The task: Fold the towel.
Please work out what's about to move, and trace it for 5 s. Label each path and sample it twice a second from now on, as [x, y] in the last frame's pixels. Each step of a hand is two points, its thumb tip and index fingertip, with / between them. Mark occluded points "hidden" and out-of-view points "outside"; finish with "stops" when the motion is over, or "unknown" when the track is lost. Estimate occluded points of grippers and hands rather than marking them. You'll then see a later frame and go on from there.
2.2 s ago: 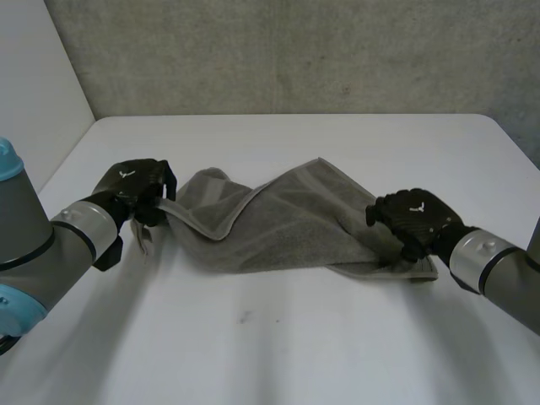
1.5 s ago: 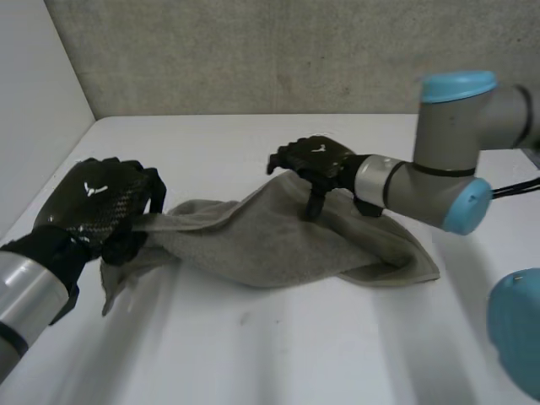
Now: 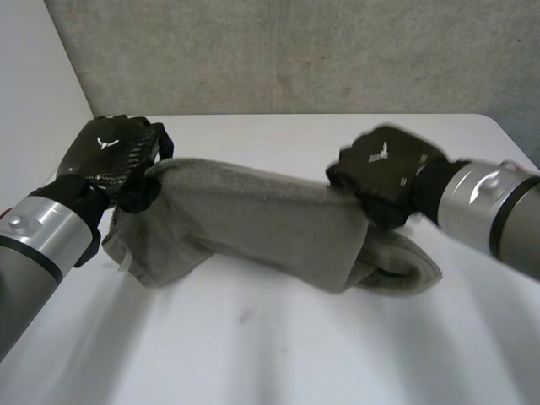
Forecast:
gray towel: [258, 226] [259, 192] [257, 166] [254, 181] [255, 191] [257, 201] stops
left hand: [155, 185]/[165, 160] [160, 126]/[169, 103] [149, 133]/[156, 112] [139, 179]/[146, 161] [129, 188]/[137, 171] [120, 197]/[127, 180] [116, 201]/[124, 185] stops
right hand: [371, 215]/[335, 187] [336, 142]/[312, 115] [318, 138]/[298, 116] [329, 197]/[309, 175] [358, 212]/[334, 184] [386, 228]/[359, 192] [394, 233]/[368, 199] [388, 233]/[365, 203] stops

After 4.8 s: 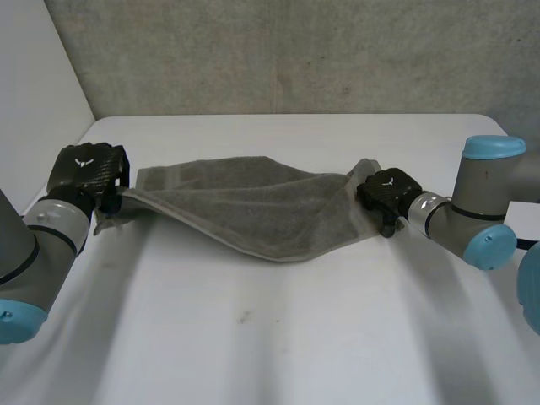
gray towel: [257, 205] [257, 205] [255, 203] [283, 180] [283, 201] [279, 185] [284, 79] [290, 156] [297, 234] [294, 223] [292, 217]
left hand: [117, 202]/[125, 186] [118, 205]/[126, 188] [118, 206]/[126, 189] [119, 192]/[127, 172] [74, 139]/[86, 104] [120, 114]/[131, 94] [111, 39]/[119, 20] [120, 144]/[133, 121] [128, 249]/[148, 223] [153, 211]/[166, 190] [166, 190]/[177, 160]
right hand: [386, 234]/[363, 202] [382, 226]/[361, 201] [375, 217]/[359, 202] [471, 127]/[456, 111] [538, 80]/[532, 59] [474, 129]/[458, 115] outside outside [488, 249]/[465, 234] [449, 208]/[434, 192] [426, 177]/[413, 151]

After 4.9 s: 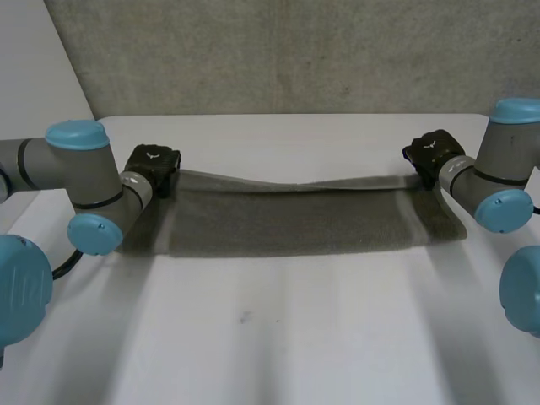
gray towel: [292, 217] [292, 217] [291, 217] [304, 220] [359, 227] [295, 226] [289, 230] [289, 229] [289, 228] [301, 235] [295, 241]
left hand: [167, 190]/[176, 170] [162, 200]/[178, 135] [156, 231]/[173, 156] [160, 241]/[177, 165] [157, 241]/[175, 164] [148, 233]/[162, 154] [150, 230]/[165, 152] [232, 236]/[257, 160] [226, 234]/[239, 167] [216, 260]/[227, 188] [204, 248]/[214, 170]
right hand: [426, 184]/[415, 168] [430, 172]/[410, 116] [448, 233]/[422, 182] [465, 226]/[452, 205] [494, 201]/[488, 178] [267, 194]/[246, 167] [275, 212]/[240, 169] [360, 268]/[324, 209] [370, 271]/[342, 228] [385, 259]/[363, 228] [349, 246]/[318, 201]

